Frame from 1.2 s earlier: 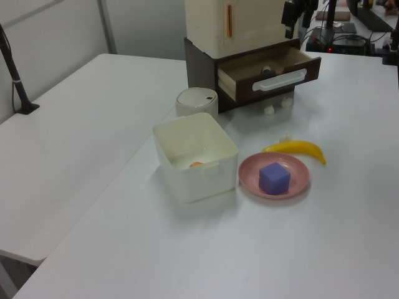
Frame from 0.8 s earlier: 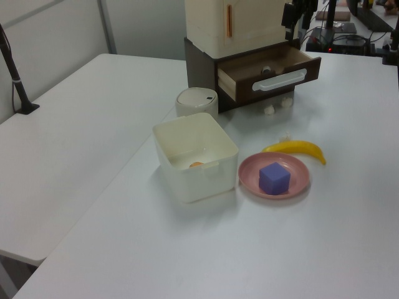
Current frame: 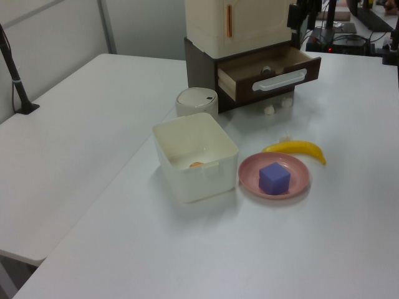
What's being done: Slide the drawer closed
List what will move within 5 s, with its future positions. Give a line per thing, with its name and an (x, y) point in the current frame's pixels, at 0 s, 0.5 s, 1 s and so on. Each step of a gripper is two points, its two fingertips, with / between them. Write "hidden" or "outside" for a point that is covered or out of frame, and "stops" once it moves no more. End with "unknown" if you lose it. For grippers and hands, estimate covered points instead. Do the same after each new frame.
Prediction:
brown drawer with white handle: (266, 70) (266, 70) (266, 70) (266, 70) (266, 70) (266, 70) (266, 70) (266, 70) (264, 68) (259, 64) (254, 59)
gripper: (310, 30)/(296, 41) (311, 30)/(297, 41) (311, 30)/(298, 41) (311, 30)/(299, 41) (326, 35)/(317, 46) (333, 44)/(330, 48) (332, 64)/(332, 64) (315, 89)/(315, 90) (299, 99)/(299, 99) (291, 91)/(291, 91) (283, 85)/(283, 85)

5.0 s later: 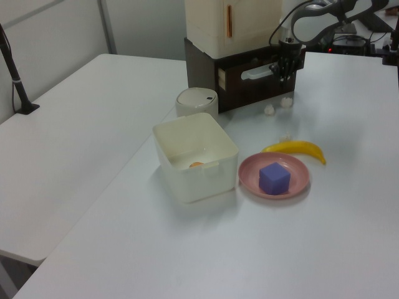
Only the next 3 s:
brown drawer with white handle: (254, 60) (248, 55) stops
gripper: (284, 86)/(283, 86) (283, 79)/(282, 79) (292, 74)/(291, 74) (305, 52)/(305, 53) (314, 29)/(314, 29) (311, 28)/(304, 32) (315, 23)/(300, 31)

